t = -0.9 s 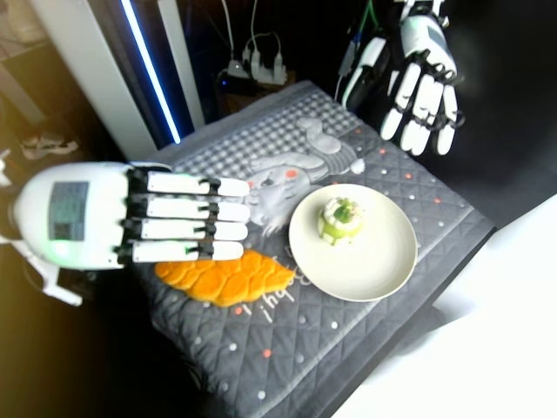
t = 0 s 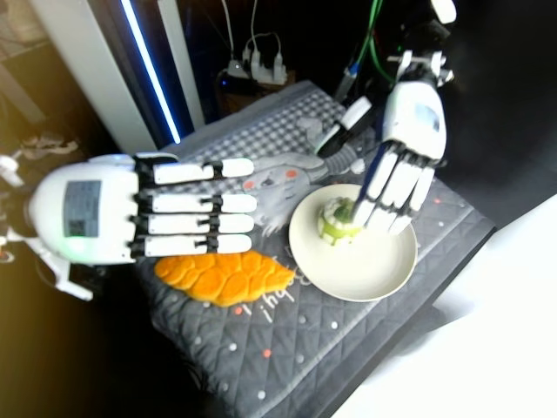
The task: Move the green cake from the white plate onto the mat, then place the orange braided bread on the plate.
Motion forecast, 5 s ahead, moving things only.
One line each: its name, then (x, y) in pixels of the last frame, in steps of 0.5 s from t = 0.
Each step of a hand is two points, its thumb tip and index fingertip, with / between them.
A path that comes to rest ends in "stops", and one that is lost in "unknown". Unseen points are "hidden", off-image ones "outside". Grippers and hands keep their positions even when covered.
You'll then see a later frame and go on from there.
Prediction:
green cake: (340, 220) (340, 220) (340, 220) (340, 215) (337, 187) (330, 163) (308, 151) (292, 145) (286, 150) stops
left hand: (178, 159)/(253, 166) (183, 157)/(259, 164) (187, 157)/(260, 165) (189, 157)/(263, 163) (190, 160)/(262, 166) (191, 162)/(262, 169) (191, 161)/(263, 172) (191, 160)/(264, 175) (191, 159)/(262, 177) (195, 181)/(271, 220) (198, 211)/(270, 245)
right hand: (319, 154)/(358, 224) (318, 165)/(356, 238) (308, 183)/(332, 254) (314, 185)/(342, 249) (317, 169)/(344, 211) (316, 153)/(340, 179) (301, 137)/(310, 166) (283, 125)/(290, 168) (290, 98)/(313, 163) (303, 80)/(350, 131) (304, 70)/(356, 126)

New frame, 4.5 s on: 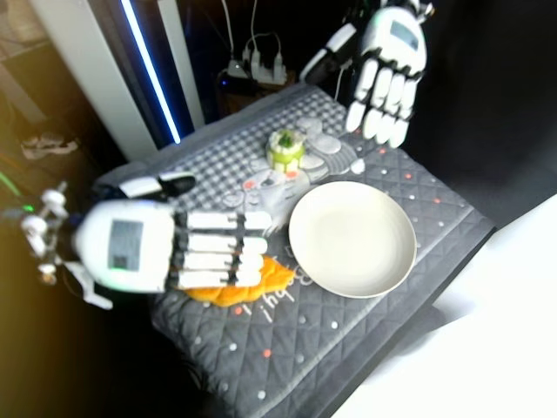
orange braided bread: (224, 275) (226, 279) (228, 282) (221, 274) (209, 258) (228, 236) (270, 211) (315, 186) (340, 206) hidden (348, 226)
left hand: (195, 181)/(271, 220) (198, 211)/(270, 245) (201, 241)/(269, 269) (197, 249)/(260, 269) (189, 241)/(244, 253) (218, 219)/(269, 227) (271, 187)/(321, 194) (324, 160)/(369, 164) (350, 174)/(403, 177) (362, 179)/(428, 196) (360, 160)/(449, 160)
right hand: (303, 80)/(350, 131) (304, 70)/(356, 126) (305, 59)/(362, 120) (306, 56)/(366, 118) (307, 58)/(367, 118) (303, 61)/(362, 121) (296, 63)/(351, 125) (286, 65)/(334, 127) (275, 69)/(315, 132) (269, 64)/(306, 132) (270, 60)/(311, 129)

